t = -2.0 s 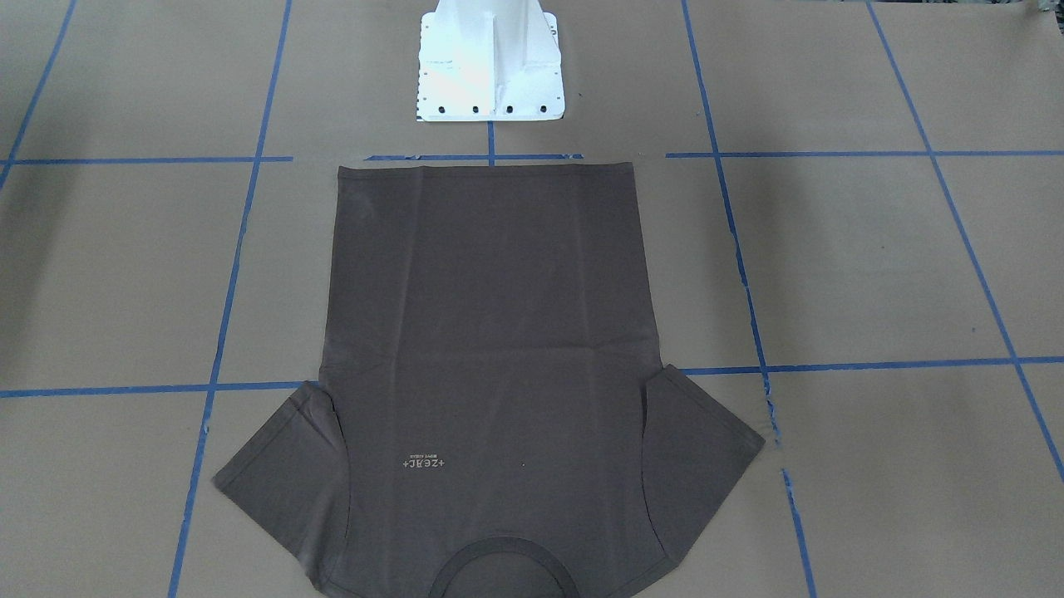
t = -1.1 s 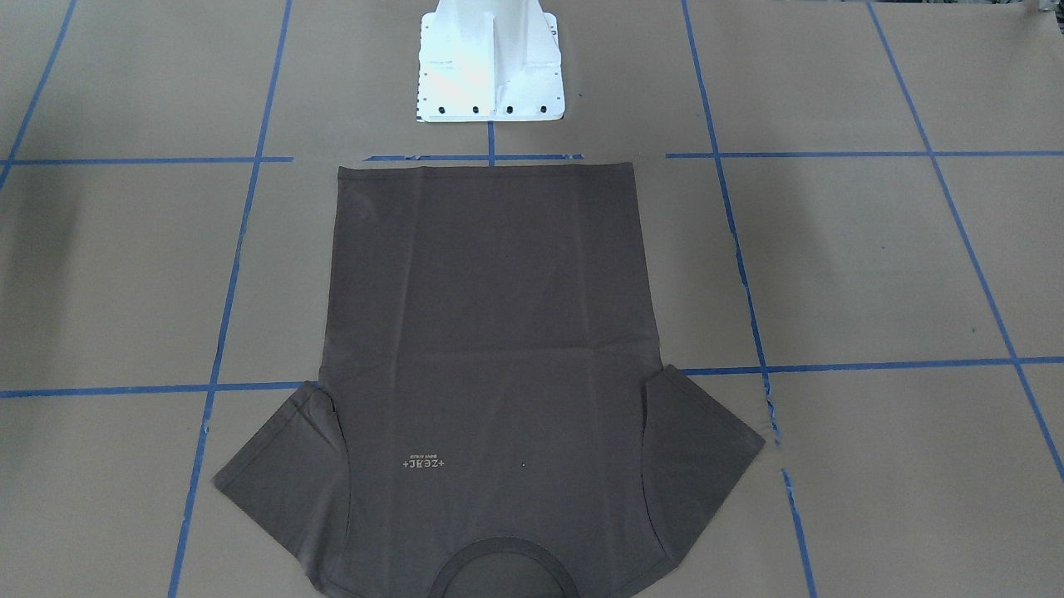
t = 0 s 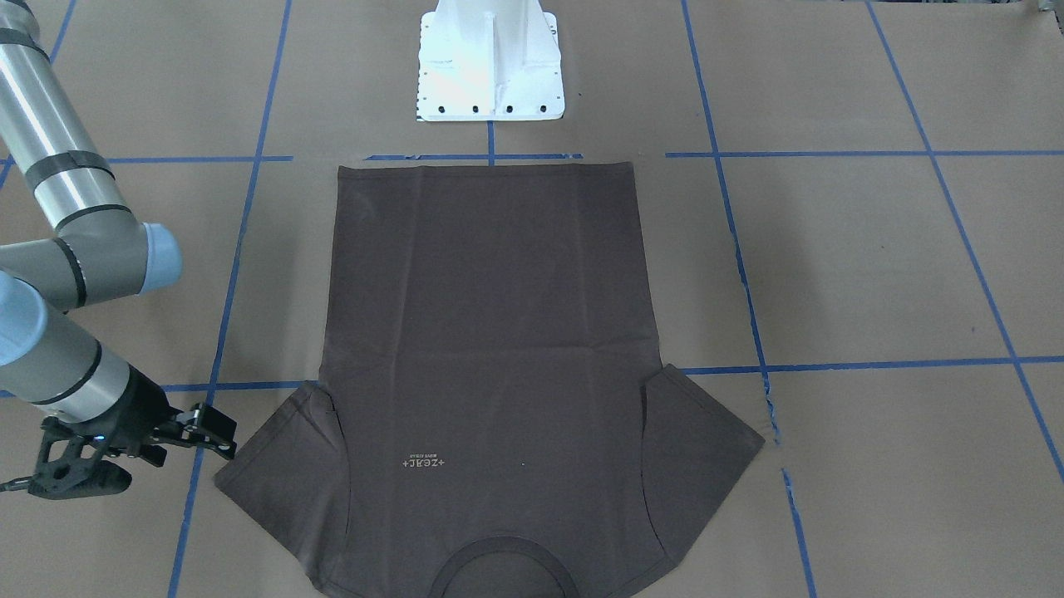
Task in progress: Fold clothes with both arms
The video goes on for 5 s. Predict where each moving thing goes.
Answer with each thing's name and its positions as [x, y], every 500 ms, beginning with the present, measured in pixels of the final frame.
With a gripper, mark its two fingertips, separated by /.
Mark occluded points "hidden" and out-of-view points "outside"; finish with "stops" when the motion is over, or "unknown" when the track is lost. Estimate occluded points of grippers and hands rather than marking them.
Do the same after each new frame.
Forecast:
robot's left gripper: outside outside outside outside outside outside outside outside outside [1054, 428]/[975, 403] [864, 428]/[798, 422]
robot's right gripper: [227, 453]/[162, 460] [265, 470]/[203, 474] [252, 475]/[196, 477] [249, 475]/[200, 478] [248, 479]/[217, 482] [241, 484]/[239, 484] [291, 492]/[289, 492] [401, 479]/[399, 480] [435, 468]/[408, 474] [433, 447]/[364, 457] [333, 390]/[260, 398]

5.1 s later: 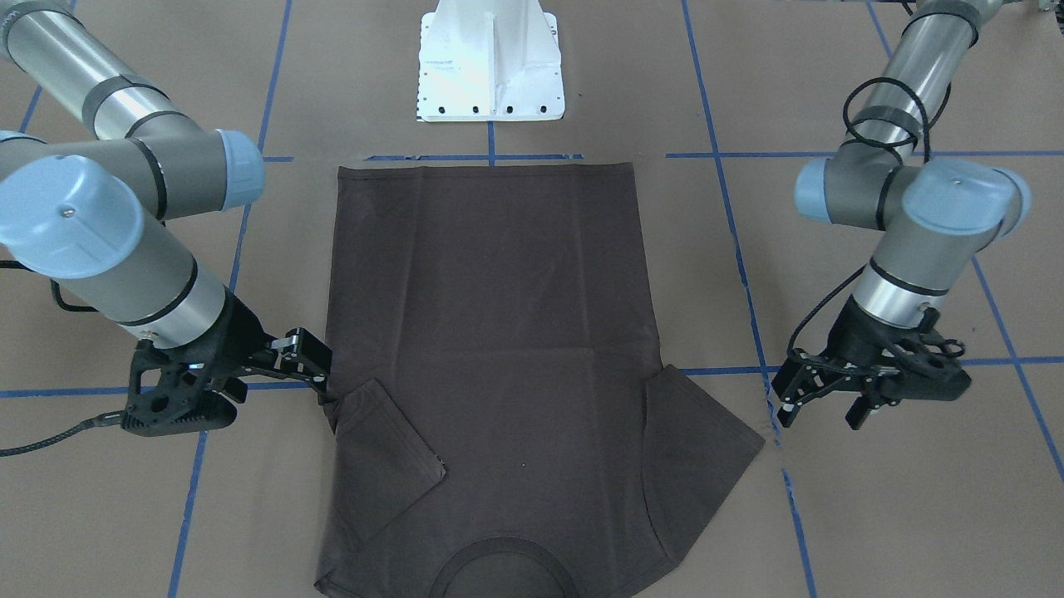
robot's left gripper: [851, 427]/[786, 423] [797, 425]/[738, 429] [780, 435]/[724, 440] [785, 442]/[731, 447] [775, 447]/[740, 450] [761, 450]/[752, 450] [745, 448]/[744, 448] [673, 452]/[672, 452] [580, 443]/[578, 443] [567, 439]/[562, 440] [591, 426]/[534, 428]
robot's right gripper: [324, 386]/[251, 396] [291, 376]/[218, 388] [291, 376]/[218, 388] [292, 376]/[220, 388] [292, 376]/[219, 389] [291, 377]/[218, 389] [291, 377]/[218, 390] [291, 377]/[218, 389] [290, 377]/[218, 389] [293, 376]/[221, 388] [304, 365]/[236, 381]

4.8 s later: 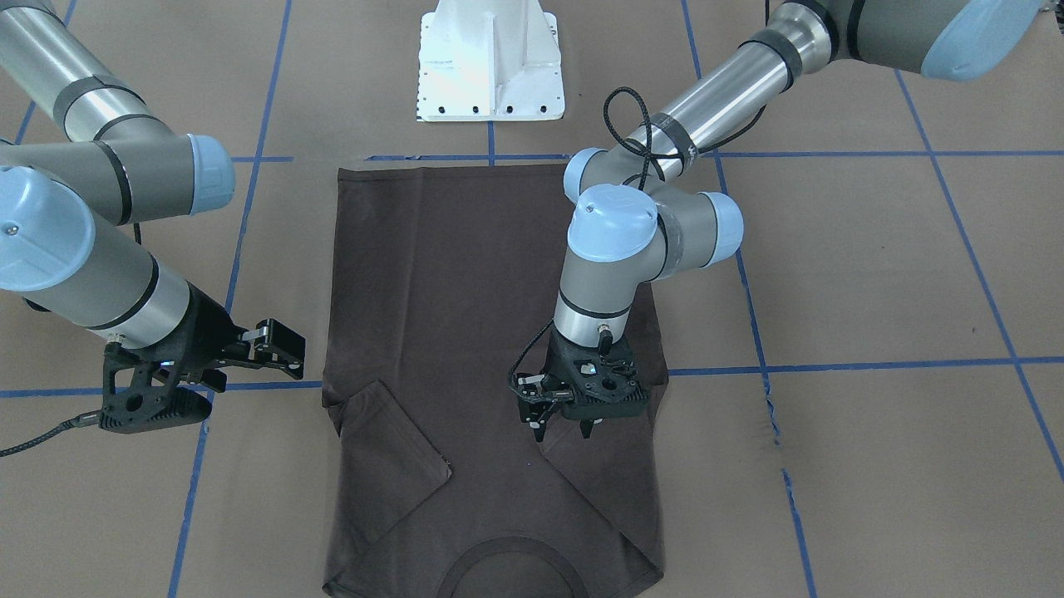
robot's left gripper: [578, 435]/[543, 437] [621, 400]/[557, 399] [687, 330]/[621, 317] [714, 302]/[648, 286] [730, 278]/[667, 262] [732, 275]/[669, 259] [732, 273]/[669, 257] [734, 272]/[671, 256] [733, 272]/[670, 256] [715, 258]/[654, 247] [656, 207]/[604, 209]
robot's right gripper: [299, 372]/[229, 384] [307, 357]/[242, 376] [302, 273]/[243, 290] [342, 220]/[288, 228] [363, 186]/[313, 190] [371, 178]/[323, 181] [362, 180]/[321, 182] [353, 182]/[335, 183] [346, 182]/[344, 182] [348, 164]/[347, 164] [355, 148]/[354, 148]

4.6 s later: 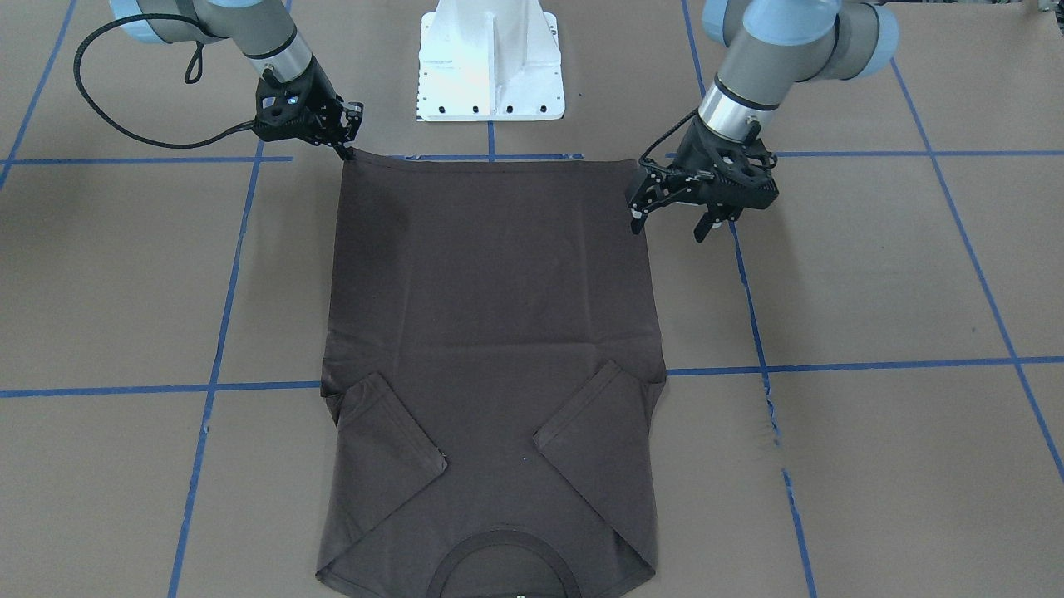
dark brown T-shirt: [490, 385] [490, 385] [490, 384] [490, 384] [490, 384] [490, 384] [492, 381] [494, 376] [491, 358] [489, 307] [488, 267]
robot's left gripper: [694, 240]/[636, 233] [649, 196]/[599, 202] [647, 174]/[602, 184] [661, 165]/[615, 174] [659, 163]/[613, 172] [655, 165]/[612, 174] [649, 168]/[616, 175] [629, 171]/[627, 172] [622, 151]/[620, 151] [607, 76]/[605, 76] [600, 42]/[598, 41]
robot's right gripper: [350, 157]/[348, 157] [357, 146]/[356, 146] [358, 144]/[357, 144] [359, 144]/[357, 144] [358, 144]/[357, 144] [358, 144]/[357, 144] [358, 144]/[357, 144] [356, 145]/[355, 145] [347, 136]/[346, 136] [329, 85]/[327, 85] [325, 64]/[324, 64]

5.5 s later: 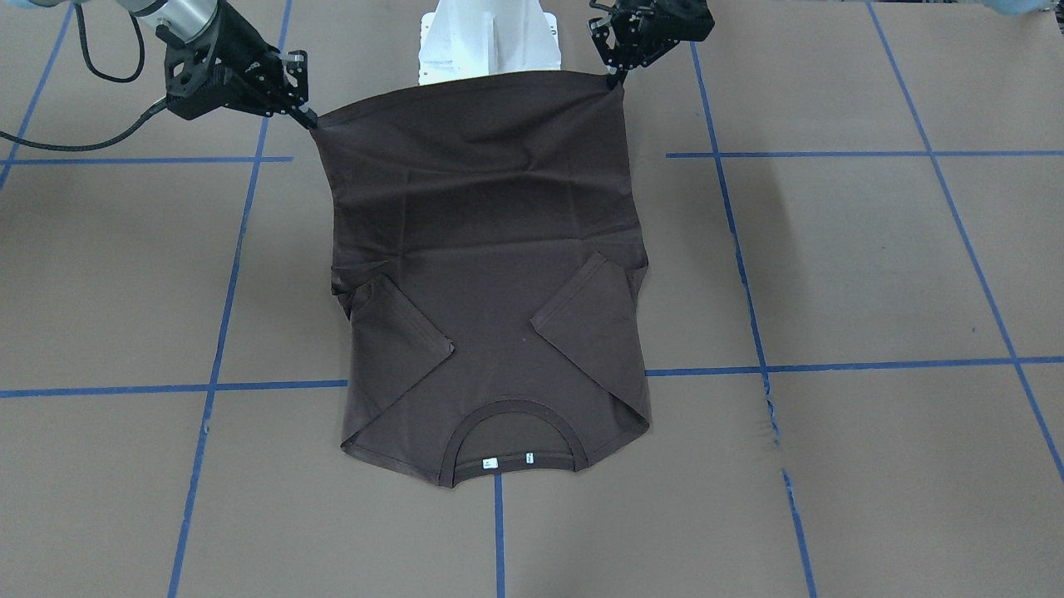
dark brown T-shirt: [487, 276] [488, 303] [490, 330] [491, 351] stops
robot's left gripper: [613, 91]/[611, 91] [626, 175]/[624, 175] [655, 262]/[653, 262] [674, 328]/[671, 329] [675, 368]/[673, 368] [673, 392]/[671, 393] [665, 394]/[661, 395] [679, 389]/[635, 396] [693, 373]/[631, 379] [691, 365]/[629, 369] [693, 364]/[632, 369]
robot's right gripper: [314, 125]/[313, 126] [303, 224]/[301, 225] [311, 292]/[310, 292] [298, 350]/[297, 350] [313, 389]/[312, 388] [320, 405]/[319, 405] [325, 407]/[319, 406] [356, 383]/[303, 384] [375, 311]/[320, 313] [374, 278]/[323, 278] [367, 275]/[320, 274]

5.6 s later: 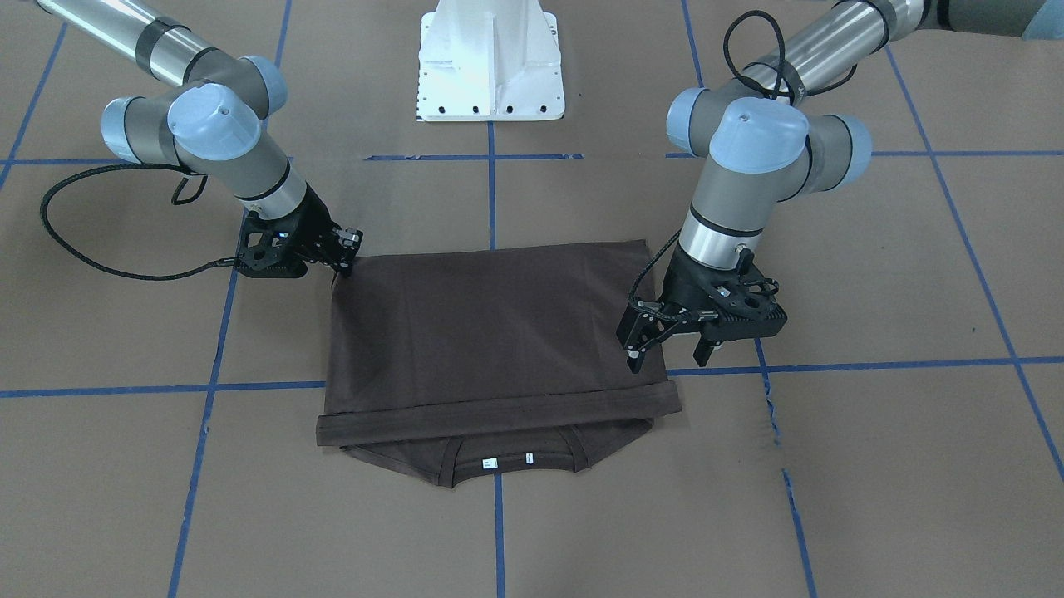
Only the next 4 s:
dark brown T-shirt: [494, 359] [458, 315] [423, 271] [397, 239] stops
robot's left gripper: [695, 364]/[634, 369] [691, 359]/[629, 362] [684, 353]/[622, 356] [643, 306]/[587, 308] [601, 227]/[553, 238] [587, 196]/[542, 211] [582, 206]/[542, 220] [565, 215]/[563, 216] [575, 228]/[574, 228]
robot's right gripper: [348, 271]/[347, 271] [328, 190]/[327, 190] [319, 112]/[314, 113] [333, 115]/[294, 124] [329, 133]/[279, 147] [333, 143]/[284, 157] stops

